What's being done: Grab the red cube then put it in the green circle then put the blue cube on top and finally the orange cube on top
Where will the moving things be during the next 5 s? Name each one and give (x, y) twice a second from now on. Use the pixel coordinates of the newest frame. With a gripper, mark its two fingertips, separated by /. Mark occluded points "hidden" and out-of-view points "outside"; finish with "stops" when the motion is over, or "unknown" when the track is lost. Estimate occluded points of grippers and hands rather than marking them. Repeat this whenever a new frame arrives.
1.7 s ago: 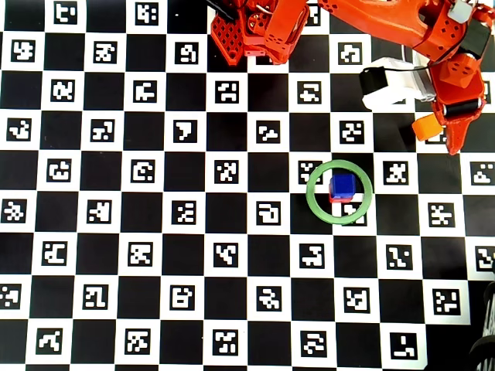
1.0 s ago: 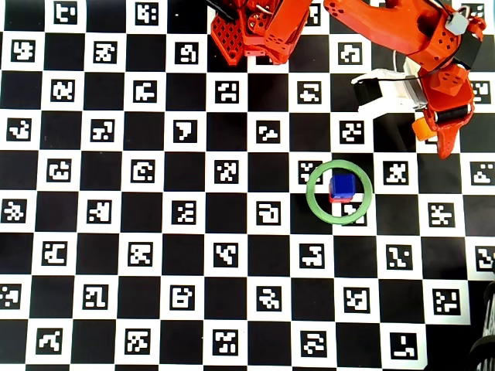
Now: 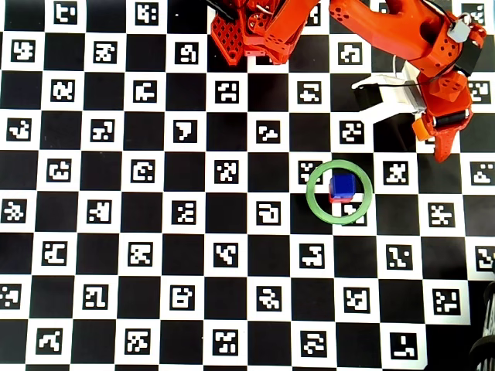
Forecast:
orange cube: (427, 128) (427, 128) (427, 128) (427, 128) (427, 127) (433, 132) (422, 155) (368, 181) (358, 178) (360, 175) (359, 180)
red robot gripper: (439, 162)/(422, 113) (449, 161)/(427, 114) (447, 163)/(423, 116) (443, 158)/(422, 117) (437, 149)/(422, 116) (440, 145)/(429, 121) (428, 169)/(419, 144) (371, 197)/(365, 169) (361, 194)/(356, 167) (364, 191)/(358, 164) (362, 196)/(357, 169)

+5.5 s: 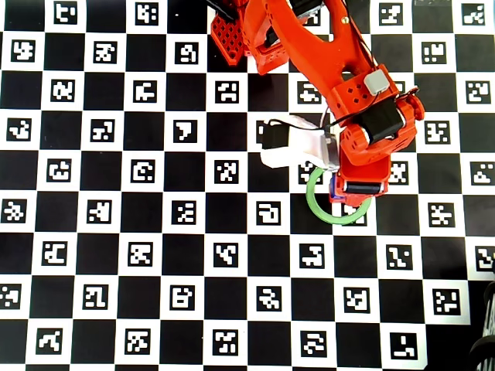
red robot gripper: (350, 200)/(348, 173) (349, 200)/(346, 173) (348, 196)/(345, 169) (350, 198)/(347, 171) (350, 197)/(347, 170) (350, 198)/(347, 171) (348, 209)/(346, 170) (350, 223)/(348, 166) (360, 220)/(357, 158) (334, 191)/(326, 150) (275, 175)/(268, 169)

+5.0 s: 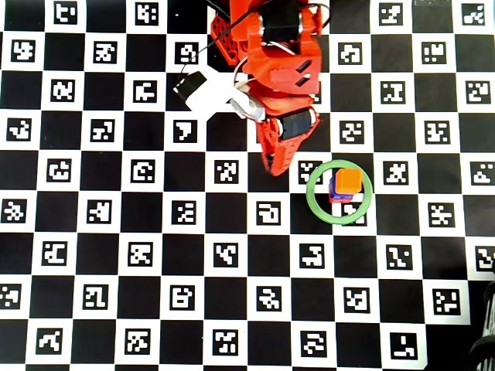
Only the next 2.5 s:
red robot gripper: (275, 175)/(268, 169) (265, 173)/(257, 171) (259, 161)/(251, 160) (259, 150)/(251, 148) (262, 139)/(254, 138) (261, 138)/(254, 137)

